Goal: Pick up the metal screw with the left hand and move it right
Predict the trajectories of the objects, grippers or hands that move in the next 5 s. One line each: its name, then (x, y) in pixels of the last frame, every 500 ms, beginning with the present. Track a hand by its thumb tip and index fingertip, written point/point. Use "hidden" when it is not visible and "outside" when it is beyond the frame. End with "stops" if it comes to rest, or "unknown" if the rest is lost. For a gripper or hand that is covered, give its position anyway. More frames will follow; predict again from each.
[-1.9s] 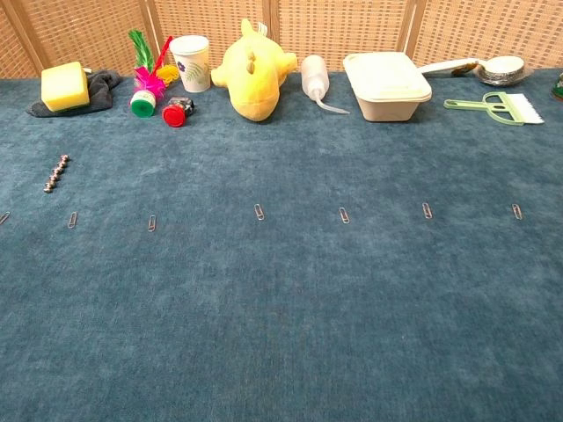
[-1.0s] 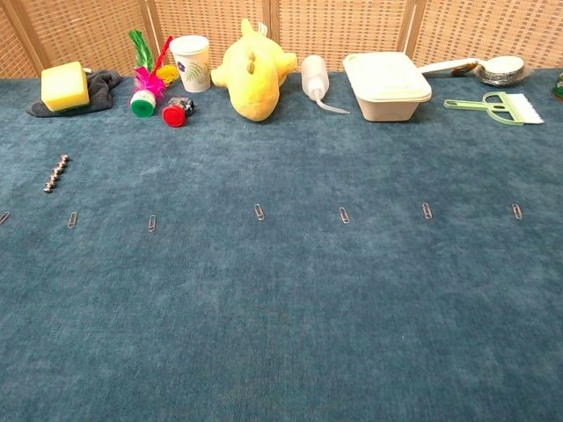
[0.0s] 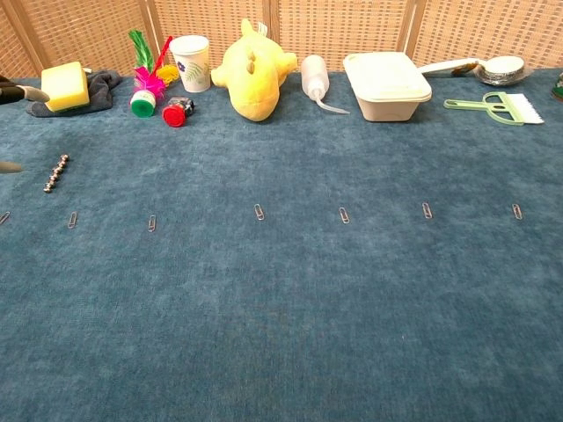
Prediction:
beaded metal screw: (56, 173) (56, 173) (57, 172) (59, 170) (61, 169) (69, 167) (79, 165) stops
left robot hand: (22, 168)/(48, 98) (34, 171)/(55, 105) (44, 178)/(66, 115) (46, 181)/(68, 117) (50, 182)/(73, 117) (68, 175)/(91, 110) (94, 167)/(114, 101) (97, 157)/(115, 95) (69, 160)/(77, 129) (68, 152)/(67, 136) (91, 149)/(73, 141)

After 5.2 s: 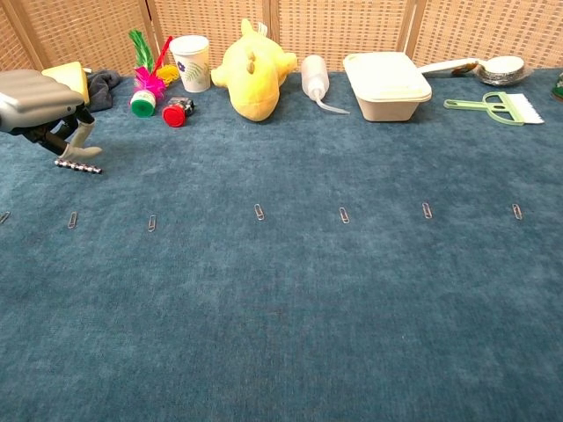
beaded metal screw: (79, 166) (79, 166) (79, 166) (79, 166) (79, 166) (79, 166) (78, 167) (76, 163) (81, 148) (123, 144) (192, 160)
left robot hand: (101, 150)/(75, 147) (99, 155)/(84, 148) (107, 157)/(86, 154) (99, 166)/(91, 156) (92, 169)/(93, 158) (91, 171)/(94, 161) (92, 174)/(94, 165) (90, 170)/(91, 161) (94, 152)/(95, 144) (133, 144)/(134, 136) (201, 160)/(202, 152)

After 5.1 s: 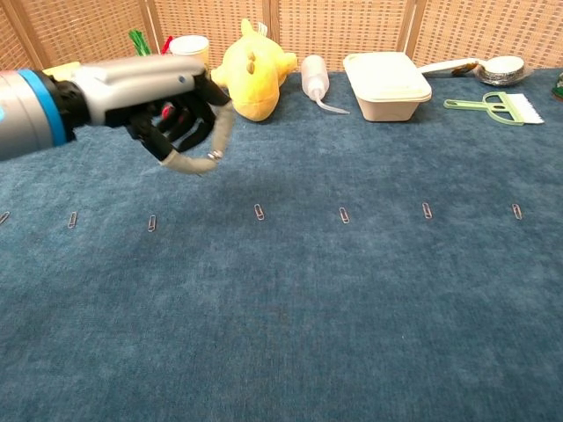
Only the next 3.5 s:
beaded metal screw: (206, 164) (247, 189) (263, 200) (215, 162) (148, 126) (177, 168) (187, 179) (187, 179)
metal paper clip: (259, 212) (259, 212) hidden (178, 149) (144, 140) (156, 169) (162, 178) (162, 178)
left robot hand: (215, 164)/(216, 155) (260, 192)/(260, 182) (276, 205)/(277, 195) (223, 165)/(225, 155) (154, 124)/(154, 115) (141, 127)/(173, 75) outside outside

